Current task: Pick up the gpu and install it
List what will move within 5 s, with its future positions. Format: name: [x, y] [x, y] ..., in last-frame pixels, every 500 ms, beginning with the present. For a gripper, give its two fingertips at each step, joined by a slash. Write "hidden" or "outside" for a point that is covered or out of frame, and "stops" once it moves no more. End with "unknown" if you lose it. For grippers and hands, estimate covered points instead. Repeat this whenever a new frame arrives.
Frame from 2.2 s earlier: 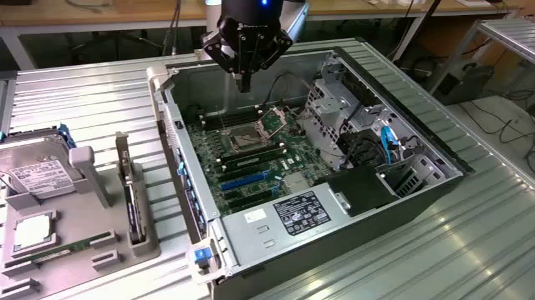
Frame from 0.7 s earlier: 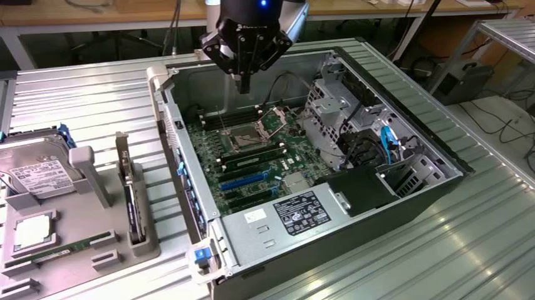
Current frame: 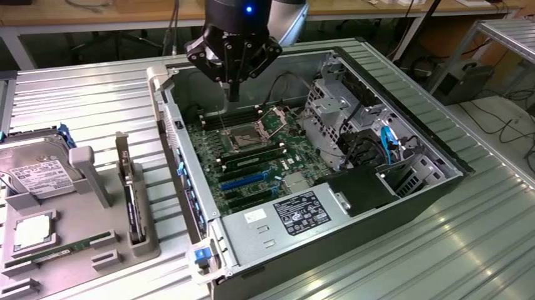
gripper: [280, 97]/[279, 97] [271, 101]/[270, 101] [260, 105]/[259, 105] [248, 109]/[247, 109] [235, 113]/[234, 113] [220, 120]/[220, 120] [205, 126]/[205, 126] [190, 134]/[190, 134] [178, 140]/[178, 140] [179, 140]/[178, 140] [190, 140]/[166, 143]

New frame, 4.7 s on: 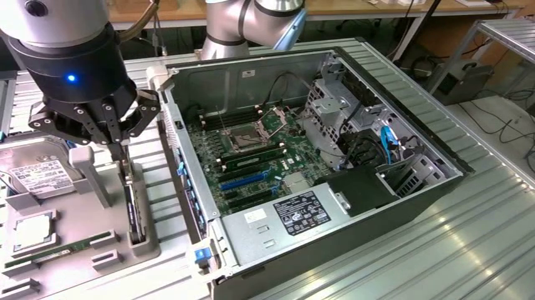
gripper: [179, 140]/[178, 140] [191, 149]/[165, 151] [191, 166]/[167, 168] [191, 170]/[167, 172] [191, 175]/[167, 177] [190, 178]/[167, 181] [189, 182]/[166, 184] stops

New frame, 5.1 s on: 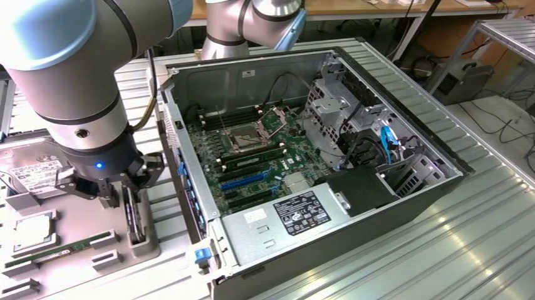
graphics card: [130, 197] [130, 197] [130, 197] [130, 197] [130, 197] [128, 194] [124, 189] [120, 183] [114, 173] [108, 161] [104, 149]
gripper: [187, 185]/[168, 187] [183, 185]/[172, 186] [182, 185]/[172, 187] [182, 185]/[172, 187] [182, 185]/[172, 187] [181, 183]/[172, 184] [180, 178]/[171, 180] [179, 170]/[169, 172] [177, 159]/[166, 160] [174, 145]/[163, 147] [173, 133]/[161, 135]

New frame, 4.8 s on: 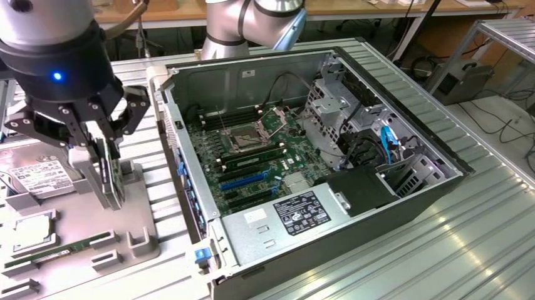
graphics card: [104, 153] [104, 141] [114, 127] [131, 113] [152, 105] [172, 102] [192, 103] [211, 103] [234, 102] [254, 102] [267, 102]
gripper: [173, 138]/[161, 139] [174, 127]/[161, 128] [183, 115]/[170, 117] [198, 104]/[185, 106] [215, 96]/[202, 97] [234, 92]/[222, 93] [251, 91]/[239, 92] [266, 92]/[255, 93] [281, 93]/[270, 94] [299, 94]/[289, 95] [315, 97]/[306, 98]

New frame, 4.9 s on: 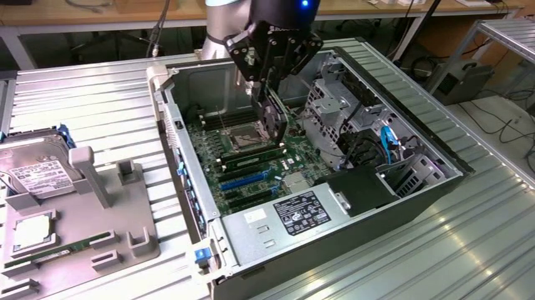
gripper: [312, 96]/[302, 97] [319, 99]/[310, 100] [319, 99]/[310, 100] [319, 99]/[310, 100] [319, 99]/[310, 100] [326, 99]/[317, 99] [329, 100]/[321, 101] [328, 102]/[320, 104] [327, 103]/[320, 106] stops

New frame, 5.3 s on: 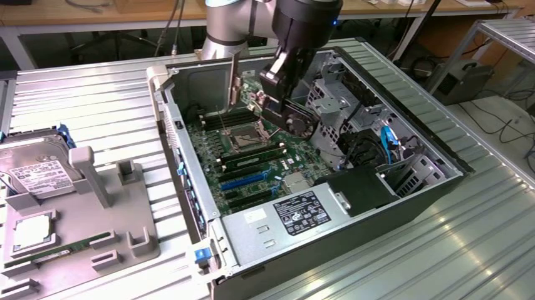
graphics card: [273, 105] [271, 107] [271, 109] [270, 111] [269, 113] [269, 115] [269, 117] [269, 119] [268, 123] [268, 125] [267, 127]
gripper: [325, 106]/[320, 110] [324, 107]/[320, 112] [323, 108]/[320, 113] [323, 109]/[320, 115] [322, 110]/[320, 116] [321, 112]/[320, 118] [320, 113]/[321, 119] [319, 114]/[321, 121] [318, 116]/[321, 123] stops

